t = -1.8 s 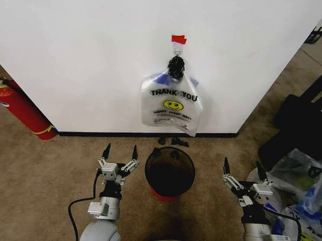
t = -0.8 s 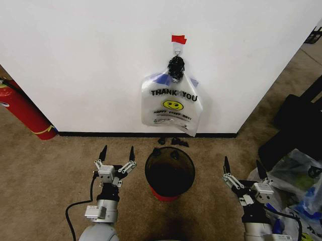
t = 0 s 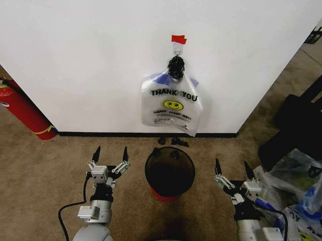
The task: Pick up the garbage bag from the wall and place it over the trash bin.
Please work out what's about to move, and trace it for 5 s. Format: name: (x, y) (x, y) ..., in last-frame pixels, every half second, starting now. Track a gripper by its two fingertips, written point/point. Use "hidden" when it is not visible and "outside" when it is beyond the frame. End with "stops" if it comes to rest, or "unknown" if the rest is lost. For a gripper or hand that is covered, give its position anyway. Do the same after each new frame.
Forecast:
translucent smiley plastic bag with blue handles: (172, 102) (172, 102) (172, 102) (172, 102) (172, 102) (172, 102) (173, 102) (174, 101) (182, 104) (192, 112) (201, 115)
robot's left gripper: (101, 147)/(125, 147) (95, 148)/(120, 147) (91, 150)/(116, 148) (92, 152)/(117, 150) (92, 152)/(117, 150) (88, 151)/(114, 149) (87, 151)/(113, 148) (91, 151)/(117, 149) (96, 151)/(121, 149) (100, 151)/(125, 149) (101, 150)/(126, 149)
robot's right gripper: (243, 162)/(219, 160) (217, 125)/(203, 123) (192, 108)/(180, 103) (184, 92)/(173, 86) (182, 78)/(174, 72) (177, 76)/(175, 74) (177, 76)/(177, 75) (181, 96)/(181, 96) (190, 114)/(189, 114) (200, 137)/(200, 137) (207, 156)/(206, 156)

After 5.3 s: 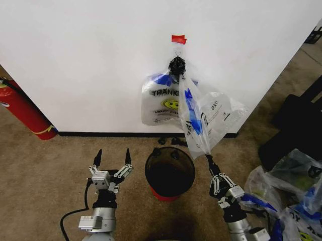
translucent smiley plastic bag with blue handles: (206, 116) (200, 115) (194, 114) (188, 113) (185, 115) (176, 109) (175, 107) (175, 107) (175, 107) (175, 107) (177, 107)
robot's left gripper: (102, 150)/(127, 149) (102, 152)/(127, 150) (103, 152)/(128, 150) (108, 147)/(132, 147) (114, 147)/(138, 146) (113, 148)/(136, 148) (109, 150)/(133, 149) (107, 149)/(130, 147) (106, 150)/(130, 148) (108, 149)/(132, 147) (131, 136)/(154, 137)
robot's right gripper: (211, 161)/(211, 161) (216, 177)/(216, 177) (211, 150)/(211, 150) (211, 137)/(211, 137) (222, 154)/(215, 157) (224, 138)/(205, 146) (185, 120)/(167, 131) (174, 114)/(160, 123) (169, 115)/(164, 119) (171, 115)/(171, 115) (188, 111)/(188, 111)

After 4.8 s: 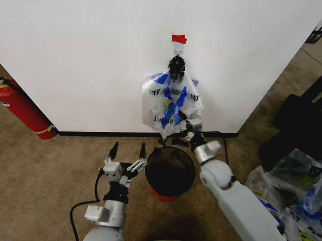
translucent smiley plastic bag with blue handles: (176, 106) (180, 108) (183, 110) (186, 111) (186, 111) (186, 111) (184, 111) (180, 113) (179, 115) (180, 120) (181, 126)
robot's left gripper: (120, 142)/(145, 142) (150, 119)/(171, 123) (170, 116)/(190, 124) (169, 113)/(187, 120) (171, 115)/(188, 121) (175, 117)/(182, 119) (172, 116)/(172, 116) (159, 107)/(159, 107) (148, 121)/(148, 121) (146, 132)/(146, 132) (144, 140)/(144, 140)
robot's right gripper: (182, 111)/(182, 111) (196, 117)/(195, 117) (202, 120)/(202, 120) (205, 120)/(205, 120) (206, 120)/(206, 120) (205, 120)/(205, 120) (207, 118)/(207, 118) (212, 121)/(212, 121) (213, 129)/(213, 129) (217, 141)/(216, 141) (221, 145)/(220, 145)

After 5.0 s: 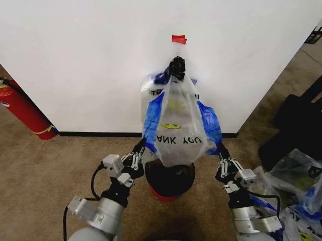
translucent smiley plastic bag with blue handles: (181, 126) (175, 158) (178, 152) (175, 150) (170, 152) (170, 156) (172, 161) (174, 166) (175, 172) (177, 178) (177, 178)
robot's left gripper: (144, 140)/(144, 140) (142, 149)/(142, 149) (144, 132)/(144, 132) (152, 128)/(152, 128) (149, 135)/(149, 135) (140, 155)/(141, 155) (145, 173)/(145, 173) (139, 182)/(139, 182) (140, 194)/(141, 194) (147, 195)/(147, 195) (146, 191)/(146, 191)
robot's right gripper: (221, 145)/(220, 145) (220, 148)/(220, 148) (216, 131)/(216, 131) (209, 127)/(209, 127) (193, 135)/(192, 135) (192, 148)/(192, 148) (202, 162)/(202, 162) (216, 178)/(216, 178) (215, 185)/(215, 185) (209, 182)/(209, 182) (208, 186)/(208, 186)

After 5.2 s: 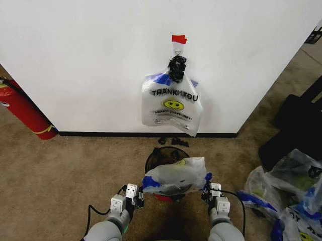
translucent smiley plastic bag with blue handles: (177, 177) (177, 178) (178, 180) (178, 181) (178, 181) (178, 181) (178, 181) (178, 181) (178, 181) (177, 175) (176, 169)
black mesh trash bin with red base: (170, 173) (170, 173) (170, 173) (170, 173) (170, 173) (170, 173) (170, 173) (170, 173) (170, 173) (166, 170) (163, 166)
robot's left gripper: (144, 187)/(144, 188) (144, 185)/(145, 185) (137, 193)/(150, 197) (123, 191)/(146, 196) (120, 172)/(143, 174) (136, 150)/(157, 155) (145, 143)/(162, 151) (157, 141)/(167, 150) (164, 146)/(166, 149) (165, 149)/(166, 150) (164, 151)/(165, 151)
robot's right gripper: (208, 183)/(208, 183) (208, 181)/(207, 181) (216, 181)/(209, 181) (237, 180)/(215, 180) (261, 171)/(234, 168) (262, 172)/(234, 168) (261, 163)/(233, 160) (273, 169)/(242, 164) (280, 172)/(247, 166) (279, 176)/(247, 169) (282, 170)/(249, 163)

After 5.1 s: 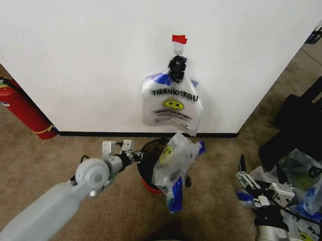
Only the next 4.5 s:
translucent smiley plastic bag with blue handles: (176, 168) (176, 173) (176, 179) (178, 182) stops
black mesh trash bin with red base: (163, 165) (163, 171) (163, 177) (164, 180) stops
robot's left gripper: (164, 150)/(164, 151) (149, 149)/(149, 149) (143, 164)/(144, 164) (140, 170)/(151, 167) (131, 160)/(149, 159) (148, 153)/(170, 163) (167, 160)/(187, 173) (188, 162)/(205, 172) (192, 169)/(197, 172) (185, 168)/(185, 168)
robot's right gripper: (281, 170)/(249, 163) (275, 164)/(244, 157) (274, 169)/(244, 162) (267, 171)/(239, 165) (267, 171)/(238, 164) (273, 172)/(244, 165) (290, 178)/(260, 167) (290, 182)/(262, 171) (289, 183)/(261, 172) (282, 182)/(255, 172)

